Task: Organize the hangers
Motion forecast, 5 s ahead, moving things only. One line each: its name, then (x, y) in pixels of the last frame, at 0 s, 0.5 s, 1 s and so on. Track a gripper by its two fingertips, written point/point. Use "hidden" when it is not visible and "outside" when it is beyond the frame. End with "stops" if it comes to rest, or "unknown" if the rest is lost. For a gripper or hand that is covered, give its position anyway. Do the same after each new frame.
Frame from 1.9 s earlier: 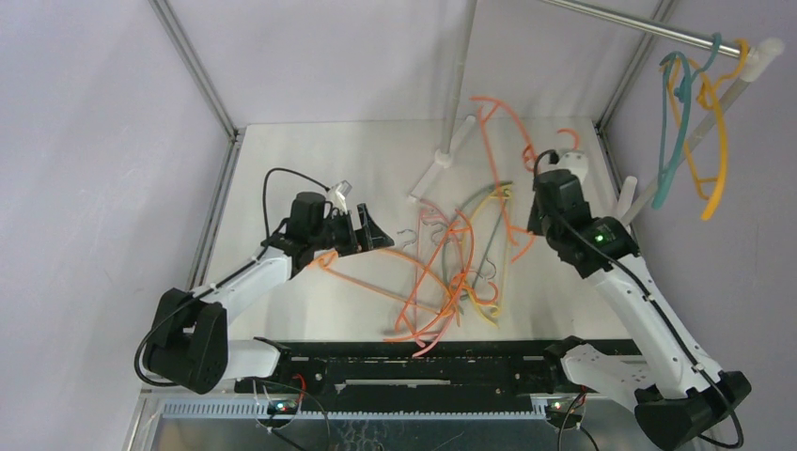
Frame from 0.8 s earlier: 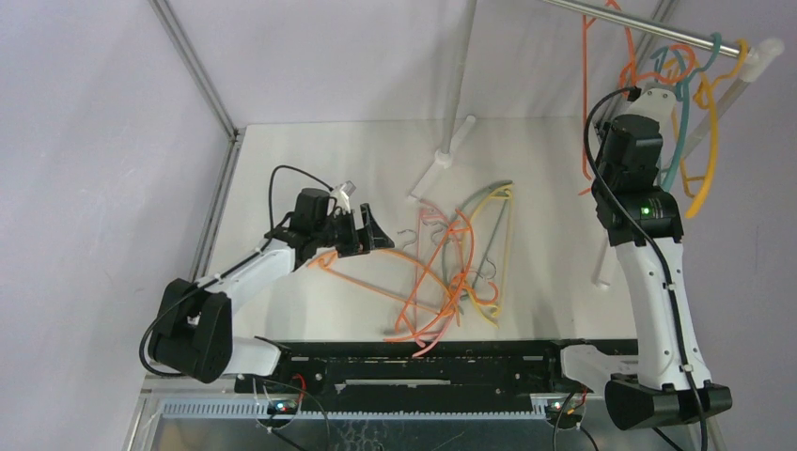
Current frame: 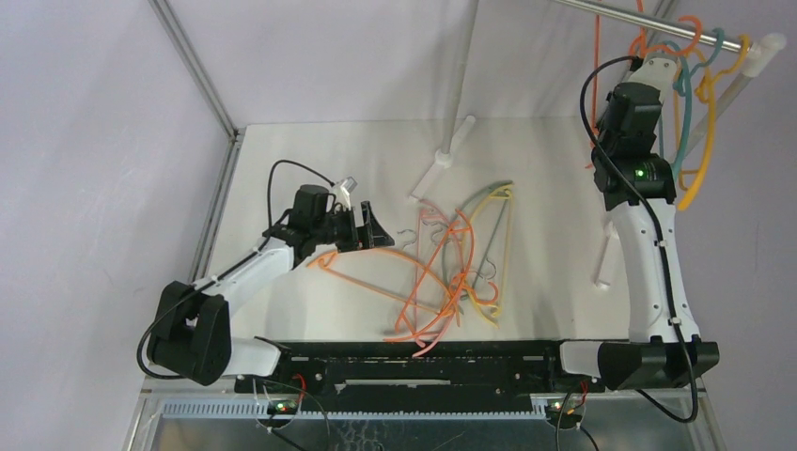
orange plastic hanger: (630, 72) (648, 72) (664, 102) (671, 110) stops
yellow plastic hanger: (696, 118) (697, 125) (701, 124) (703, 123) (709, 124) (714, 125) (717, 125) (713, 125) stops
robot's left gripper: (371, 245)/(393, 242) (371, 247)/(393, 244) (371, 248)/(393, 244) (373, 245)/(395, 242) (379, 249)/(401, 246) (380, 252)/(402, 250) (385, 268)/(410, 276) (402, 291)/(425, 311) (416, 308)/(436, 332) (417, 317)/(432, 336) (419, 320)/(419, 320)
robot's right gripper: (634, 122)/(634, 122) (647, 139)/(648, 139) (628, 151)/(666, 165) (620, 164)/(667, 179) (543, 191)/(578, 187) (467, 249)/(491, 247) (463, 243)/(480, 245) (463, 242)/(478, 244) (464, 241)/(480, 243) (482, 225)/(499, 229) (484, 226)/(500, 230)

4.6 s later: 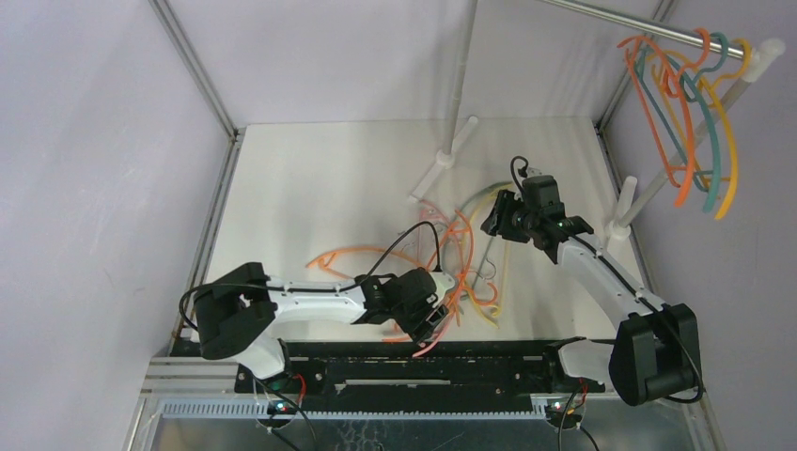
orange plastic hanger: (442, 280) (433, 268) (441, 225) (483, 180) (503, 170) (509, 159) (513, 151) (519, 152) (538, 152) (567, 122) (583, 86)
robot's left gripper: (417, 317)/(431, 335) (419, 320)/(419, 320) (422, 275)/(422, 275) (465, 230)/(465, 230) (493, 224)/(493, 224) (511, 190)/(511, 190) (518, 179)/(518, 179) (523, 183)/(523, 183) (516, 184)/(533, 185) (466, 174)/(485, 184) (446, 211)/(468, 218)
robot's right gripper: (483, 226)/(499, 230) (485, 225)/(501, 229) (506, 218)/(523, 222) (534, 219)/(551, 223) (511, 214)/(533, 218) (482, 218)/(504, 215) (470, 204)/(494, 203) (489, 198)/(502, 199) (509, 208)/(511, 208) (540, 180)/(541, 180) (535, 143)/(537, 143)

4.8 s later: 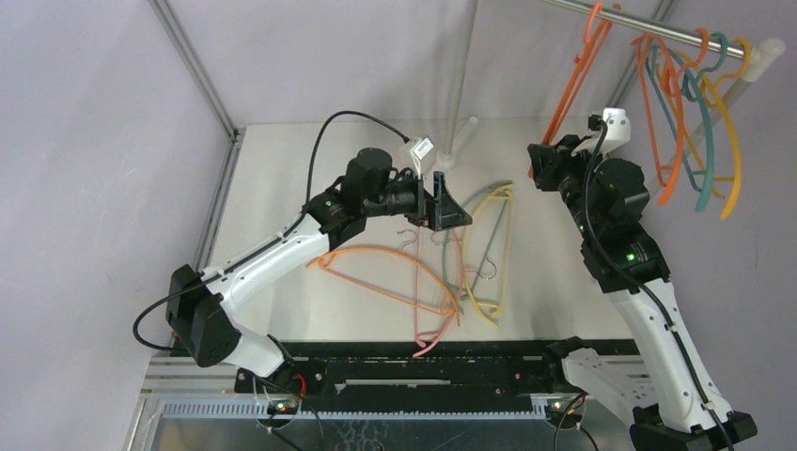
orange plastic hanger: (665, 112) (662, 107) (660, 102) (662, 105) (664, 110) (670, 114) (669, 115) (668, 115) (681, 116) (707, 127) (702, 124)
orange plastic hanger: (573, 85) (598, 89) (621, 93) (630, 96) (633, 100) (626, 98) (619, 95) (622, 95) (644, 99) (688, 120) (686, 119)
teal plastic hanger: (687, 118) (681, 114) (675, 110) (677, 111) (677, 114) (683, 117) (687, 118) (686, 118) (694, 120) (717, 128) (712, 126)
yellow plastic hanger: (715, 125) (704, 122) (695, 119) (694, 118) (695, 120) (698, 122) (703, 123) (707, 125) (714, 126) stops
robot's left gripper: (448, 210)/(470, 218) (439, 216)/(462, 222) (432, 223)/(455, 229) (429, 226)/(453, 233) (422, 233)/(446, 240) (423, 237)/(446, 243) (417, 235)/(441, 241) (411, 232)/(435, 236) stops
robot's right gripper: (535, 145)/(536, 145) (560, 131)/(561, 131) (569, 144)/(571, 145) (568, 151)/(599, 161) (588, 190)/(619, 195) (588, 136)/(588, 136) (535, 99)/(535, 99) (568, 68)/(568, 68) (644, 67)/(644, 67) (686, 89)/(686, 89) (671, 93)/(682, 96)

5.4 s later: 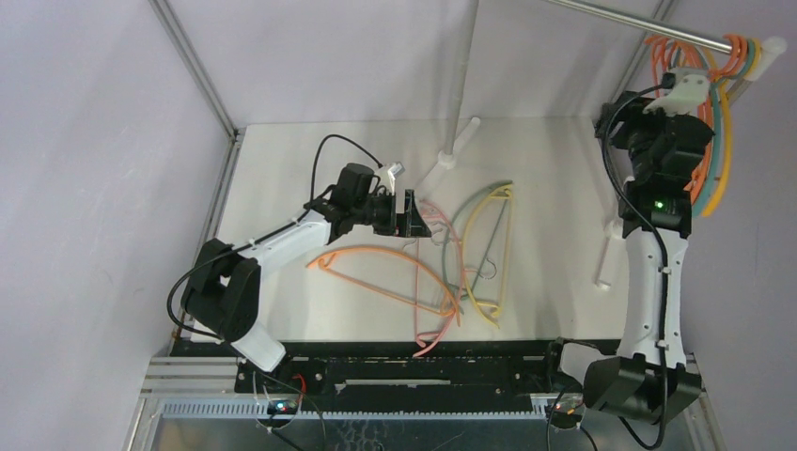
light orange hanger with metal hook: (387, 275) (387, 275) (387, 275) (387, 275) (387, 275) (399, 250) (432, 198) (495, 155) (550, 111) (580, 74) (598, 67)
pink hanger with metal hook: (440, 277) (440, 277) (440, 277) (440, 277) (440, 277) (445, 266) (451, 255) stops
robot's left gripper: (407, 231)/(430, 233) (392, 249)/(417, 249) (375, 260)/(402, 255) (371, 264)/(398, 257) (367, 263)/(394, 256) (361, 266)/(389, 258) (356, 243)/(384, 235) (358, 240)/(386, 234) (358, 244)/(387, 240) stops
robot's right gripper: (604, 104)/(636, 107) (493, 181)/(514, 176) (451, 260)/(467, 252) (436, 286)/(448, 279) (431, 289)/(441, 284) (441, 284)/(441, 284) (485, 214)/(485, 214) (543, 193)/(543, 193) (606, 175)/(606, 175) (633, 128)/(633, 128) (646, 132)/(646, 132)

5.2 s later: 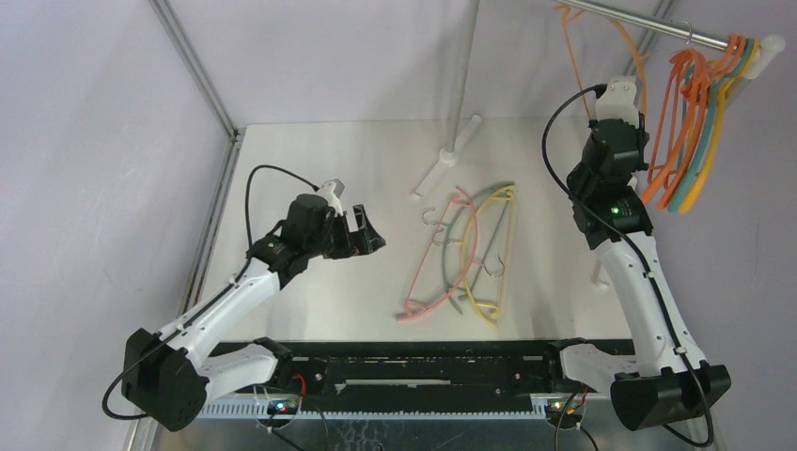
light orange hanger with metal hook: (608, 71) (615, 78) (659, 118) (666, 120) (656, 121) (658, 121) (651, 119) (652, 121) stops
pink hanger with metal hook: (450, 259) (450, 259) (450, 259) (450, 259) (450, 259) (450, 259) (450, 259) (449, 258) (447, 253) (447, 238) (448, 219)
robot's left gripper: (354, 245)/(383, 241) (357, 247)/(385, 243) (358, 247)/(386, 242) (361, 246)/(389, 242) (359, 252)/(387, 247) (359, 255)/(387, 252) (379, 265)/(407, 271) (393, 263)/(421, 277) (413, 265)/(439, 285) (428, 266)/(453, 289) (432, 277)/(455, 300)
robot's right gripper: (645, 134)/(645, 134) (642, 142)/(648, 142) (617, 146)/(668, 156) (560, 140)/(613, 136) (463, 207)/(492, 199) (456, 257)/(482, 254) (467, 250)/(489, 252) (466, 245)/(476, 246) (471, 232)/(472, 232) (469, 221)/(470, 221) (470, 200)/(470, 201)

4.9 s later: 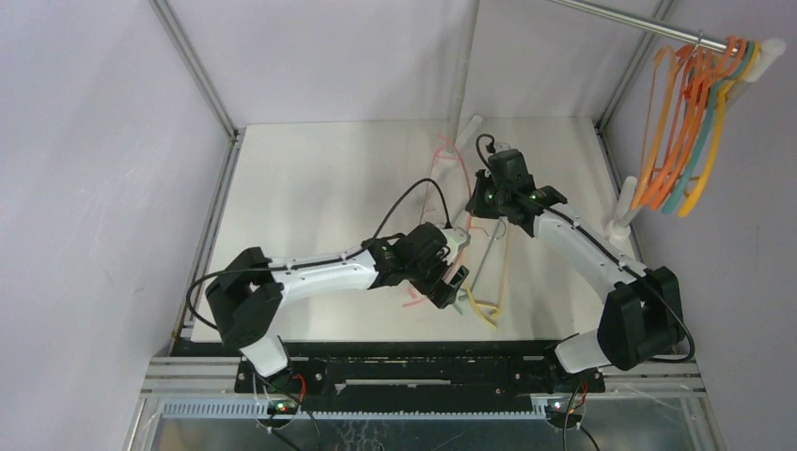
pink hanger with metal hook: (447, 222) (449, 212) (452, 204) (445, 186) (446, 166) (458, 158) (458, 162) (455, 165) (468, 184) (490, 198) (507, 202)
robot's left gripper: (430, 277)/(454, 299) (439, 273)/(459, 293) (450, 283)/(452, 285) (445, 281)/(447, 284) (474, 244)/(476, 246) (484, 250)/(484, 252) (485, 247)/(485, 249) (483, 253)/(483, 254) (487, 242)/(487, 250) (472, 215)/(467, 237) (454, 222)/(455, 245)
robot's right gripper: (470, 207)/(470, 207) (475, 199)/(476, 199) (479, 195)/(479, 195) (496, 183)/(517, 186) (507, 202)/(526, 204) (490, 186)/(504, 185) (482, 180)/(494, 178) (469, 176)/(475, 175) (467, 177)/(469, 177) (486, 184)/(487, 184) (503, 167)/(504, 167)

